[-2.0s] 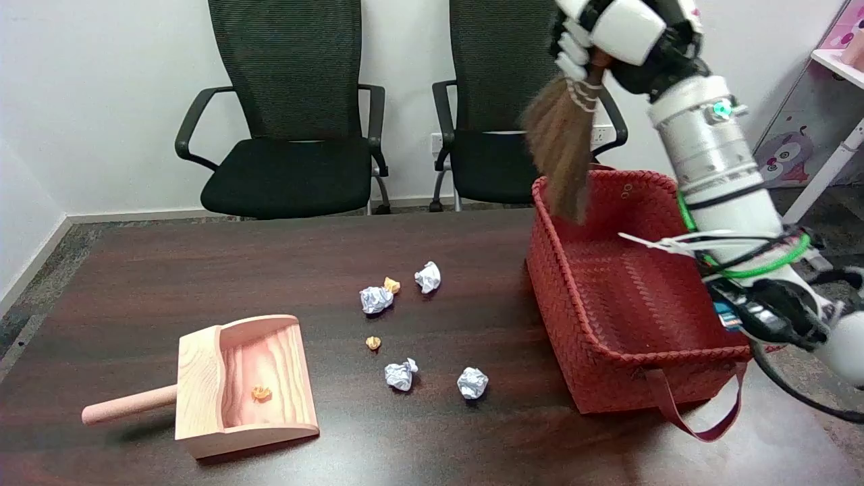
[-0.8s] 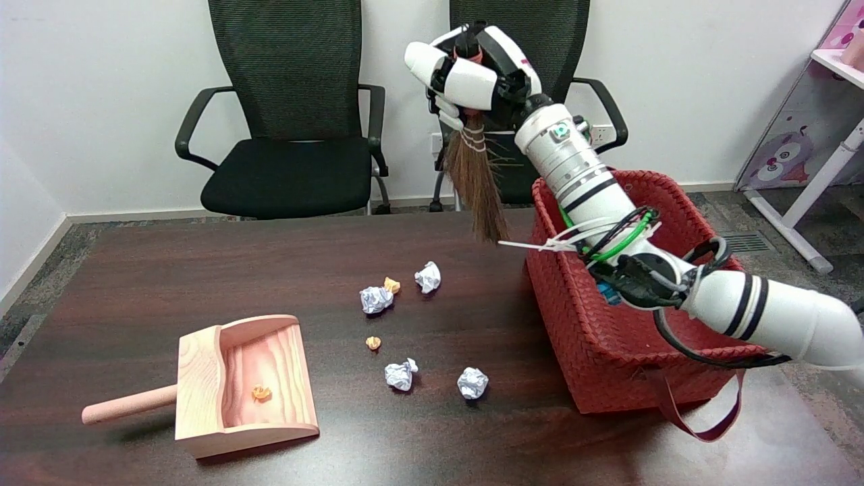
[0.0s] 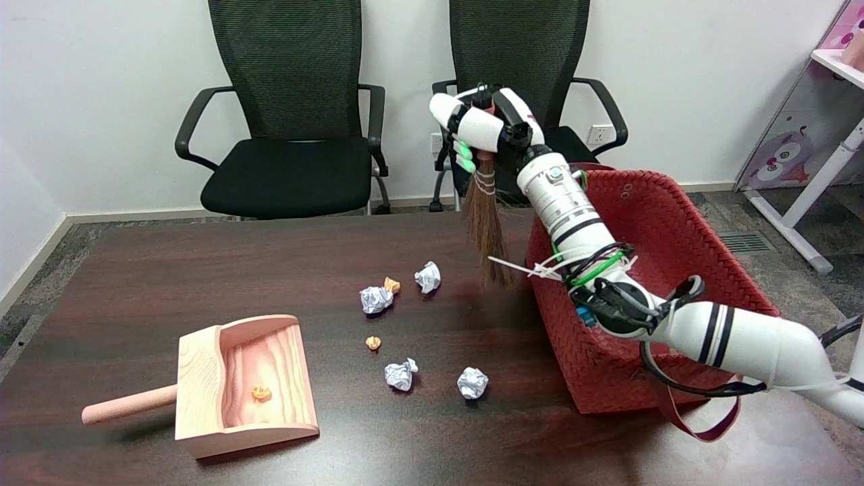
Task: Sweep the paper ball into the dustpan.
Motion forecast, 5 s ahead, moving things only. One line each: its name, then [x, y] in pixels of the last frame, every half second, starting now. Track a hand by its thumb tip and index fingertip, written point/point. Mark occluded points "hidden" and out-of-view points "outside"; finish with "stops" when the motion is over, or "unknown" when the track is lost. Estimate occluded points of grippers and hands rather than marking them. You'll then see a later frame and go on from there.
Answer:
brown straw hand broom: [485, 193] [478, 207] [453, 228] [434, 255] [415, 286] [368, 304] [322, 315] [284, 316] [328, 280] [387, 256] [436, 266]
crumpled white paper ball: [377, 300] [377, 300] [377, 300] [377, 300] [369, 304] [334, 339] [299, 385] [293, 395] stops
crumpled white paper ball: [428, 277] [428, 277] [428, 277] [427, 278] [425, 281] hidden [319, 362] stops
crumpled white paper ball: [401, 375] [401, 375] [401, 375] [401, 375] [401, 375] [393, 386] [382, 402] stops
small orange scrap: [391, 285] [391, 285] [391, 285] [391, 285] [383, 290] [345, 319] [305, 350] hidden hidden [315, 350] [315, 350]
small orange scrap: [373, 343] [373, 343] [373, 343] [373, 343] [373, 343] [353, 357] [323, 378] hidden hidden [328, 393] [328, 393]
white five-fingered robot hand: [437, 101]/[460, 130] [409, 127]/[437, 149] [357, 178]/[387, 189] [326, 223]/[357, 228] [308, 236]/[339, 245] [283, 222]/[312, 246] [261, 194]/[288, 225] [244, 165]/[274, 194] [283, 140]/[313, 175] [341, 130]/[365, 171] [404, 140]/[416, 182]

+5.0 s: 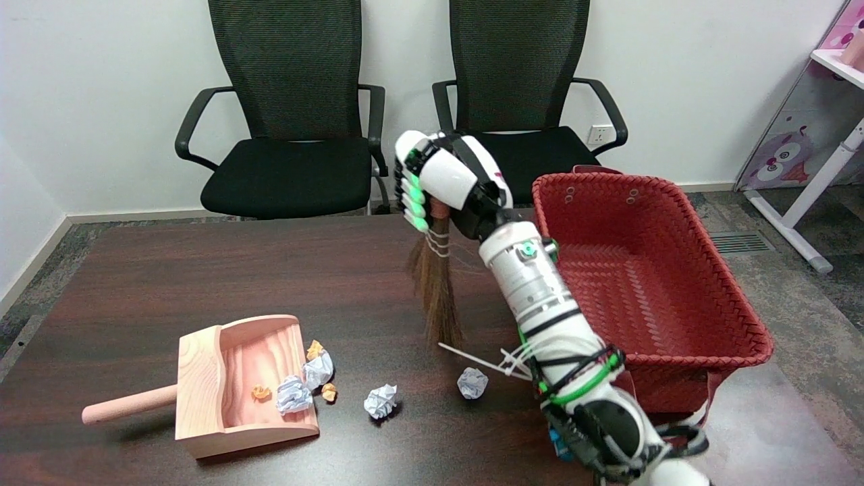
brown straw hand broom: [436, 266] [475, 297] [501, 321] [497, 329] [492, 337] [475, 332] [430, 331] [402, 338] [383, 322] [374, 299] [421, 276]
crumpled white paper ball: [381, 401] [381, 401] [381, 401] [381, 401] [381, 401] [381, 401] [381, 401] [381, 401] [353, 404] [323, 406] [323, 406]
crumpled white paper ball: [473, 383] [473, 383] [473, 383] [473, 383] [473, 383] [473, 383] hidden hidden hidden [354, 410] [354, 410]
white five-fingered robot hand: [404, 140]/[416, 182] [455, 161]/[456, 200] [477, 185]/[477, 224] [448, 207]/[458, 241] [420, 229]/[438, 257] [392, 237]/[414, 263] [348, 241]/[368, 270] [331, 246]/[350, 274] [364, 213]/[377, 244] [407, 172]/[413, 207] [445, 143]/[449, 183]

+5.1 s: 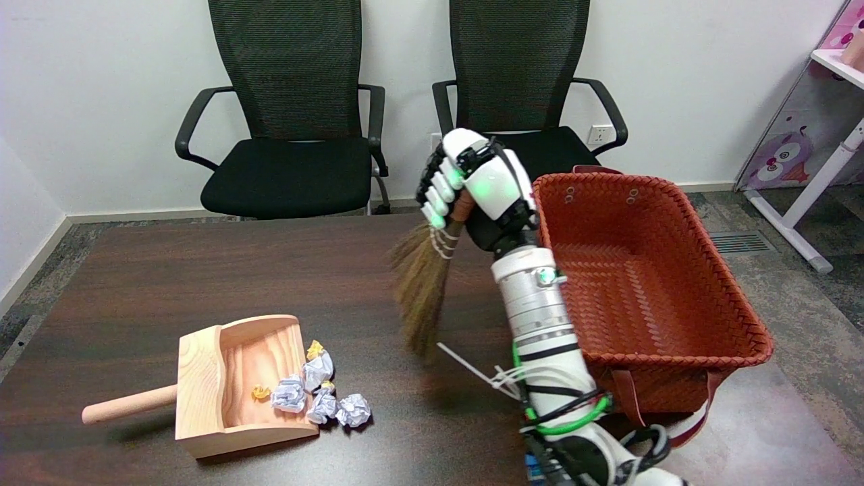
brown straw hand broom: [431, 271] [463, 291] [473, 318] [471, 326] [446, 333] [411, 337] [372, 345] [341, 348] [331, 354] [328, 355] [324, 361]
crumpled white paper ball: [354, 410] [354, 410] [354, 410] [354, 410] [354, 410] [354, 410] [354, 410] [353, 410] [351, 410] [351, 410] [332, 411]
white five-fingered robot hand: [452, 138]/[456, 178] [475, 160]/[478, 198] [462, 198]/[468, 234] [414, 225]/[431, 256] [365, 248]/[387, 271] [316, 268]/[340, 286] [278, 281]/[301, 300] [242, 290]/[266, 308] [229, 296]/[254, 315] [234, 294]/[257, 315] [242, 277]/[262, 303]

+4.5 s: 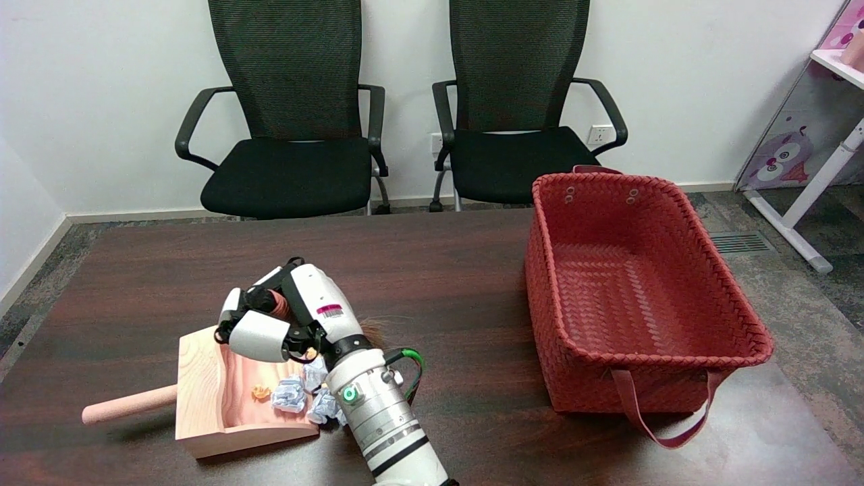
brown straw hand broom: [328, 355] [324, 361] [302, 370] [265, 376] [244, 367] [256, 347] [315, 312] [398, 277] [432, 281] [417, 302] [392, 321]
crumpled white paper ball: [289, 396] [282, 398] [260, 400] [232, 401] hidden hidden [234, 406] stops
crumpled white paper ball: [317, 371] [306, 376] [300, 379] hidden hidden hidden [236, 390] stops
crumpled white paper ball: [323, 406] [308, 406] [275, 410] [241, 415] [245, 414] hidden [244, 413] stops
crumpled white paper ball: [351, 410] [332, 411] [321, 412] hidden [300, 396] [324, 389] stops
small orange scrap: [311, 352] [302, 354] [297, 355] hidden hidden hidden [236, 359] stops
small orange scrap: [327, 387] hidden hidden hidden [261, 400] hidden [258, 397] stops
small orange scrap: [261, 394] [258, 393] [257, 393] hidden hidden hidden [232, 363] stops
white five-fingered robot hand: [234, 294]/[257, 315] [242, 277]/[262, 303] [254, 258]/[267, 291] [270, 239]/[277, 277] [285, 222]/[293, 259] [301, 201]/[310, 242] [333, 175]/[343, 219] [389, 158]/[398, 198] [396, 171]/[405, 211] [335, 227]/[357, 249] [290, 263]/[316, 276]

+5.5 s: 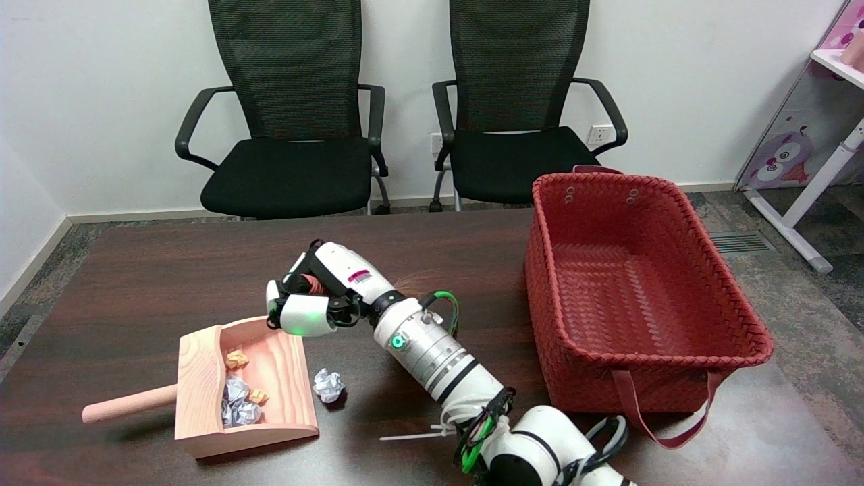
brown straw hand broom: [375, 336] [360, 336] [340, 340] [322, 354] [265, 351] [262, 306] [304, 255] [363, 246] [397, 252] [399, 274] [402, 296]
crumpled white paper ball: [328, 386] [328, 386] [328, 386] [322, 391] hidden hidden [327, 357] [320, 366] stops
white five-fingered robot hand: [273, 286]/[297, 296] [259, 279]/[285, 293] [246, 264]/[269, 287] [253, 258]/[268, 291] [267, 223]/[276, 268] [304, 166]/[310, 217] [349, 113]/[349, 167] [362, 110]/[368, 161] [364, 129]/[374, 176] [355, 154]/[370, 197] [347, 179]/[366, 218]

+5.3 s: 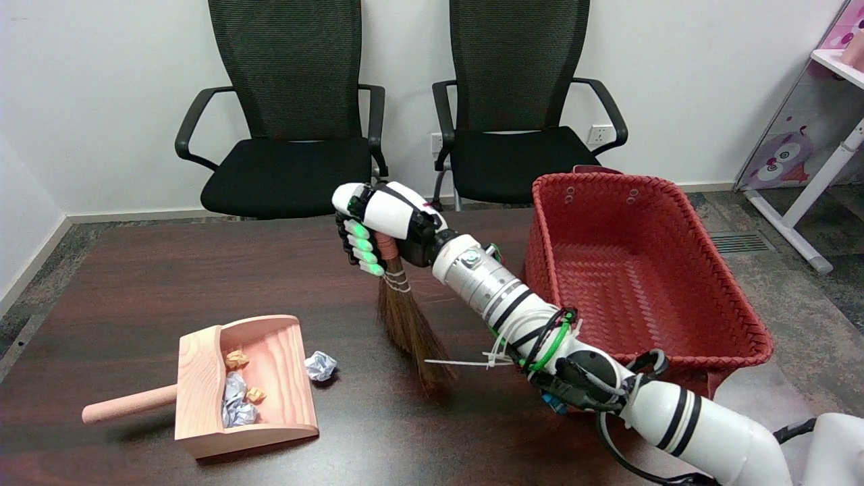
brown straw hand broom: [404, 309] [410, 285] [402, 283] [370, 308] [342, 328] [323, 348] [315, 375] [295, 395] [301, 357] [315, 304] [329, 252]
crumpled white paper ball: [320, 366] [320, 366] [320, 366] [320, 366] [320, 366] [320, 366] hidden [261, 393] [279, 386] [303, 377] [327, 369]
small orange scrap: [232, 363] [232, 363] [232, 363] [232, 363] [232, 363] [232, 363] [232, 363] [232, 363] [239, 364] [247, 364] [255, 364]
white five-fingered robot hand: [342, 194]/[363, 231] [327, 194]/[351, 224] [303, 215]/[328, 238] [268, 247]/[295, 265] [238, 269]/[265, 287] [229, 286]/[252, 304] [252, 293]/[263, 328] [289, 262]/[293, 301] [328, 214]/[329, 256] [367, 164]/[367, 209] [406, 115]/[404, 162]

